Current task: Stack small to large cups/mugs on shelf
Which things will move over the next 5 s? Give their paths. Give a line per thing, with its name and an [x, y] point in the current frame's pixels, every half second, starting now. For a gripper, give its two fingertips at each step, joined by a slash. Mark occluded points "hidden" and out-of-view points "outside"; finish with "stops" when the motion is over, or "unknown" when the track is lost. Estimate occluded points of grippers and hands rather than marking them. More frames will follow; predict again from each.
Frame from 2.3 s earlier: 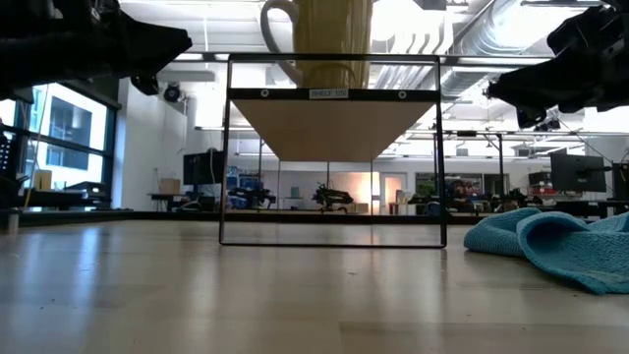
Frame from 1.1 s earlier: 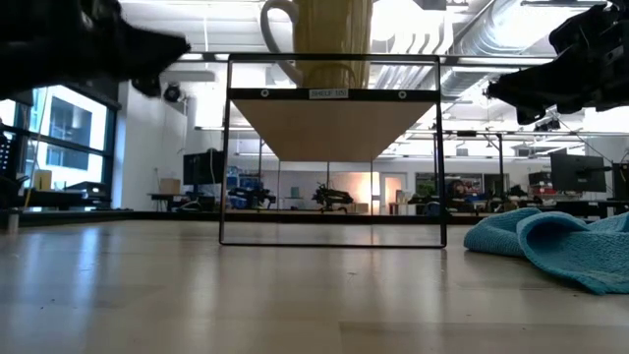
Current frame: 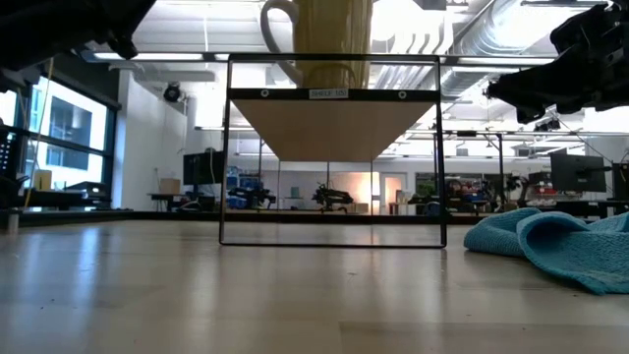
robot's left gripper: outside outside outside outside [165, 25]/[165, 19] [157, 14]/[157, 8] outside outside outside [160, 43]/[156, 37] [160, 65]/[155, 59]

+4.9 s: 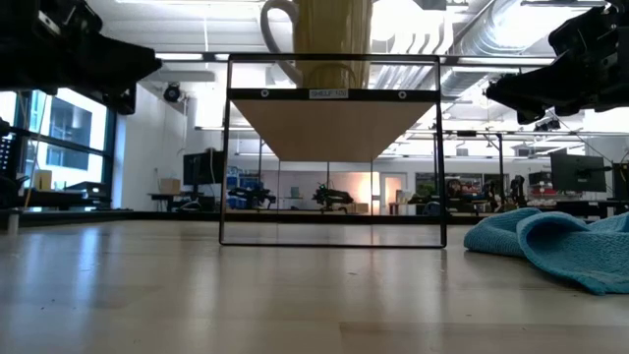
robot's left gripper: [159, 60]/[154, 54] [161, 80]/[156, 75] stops

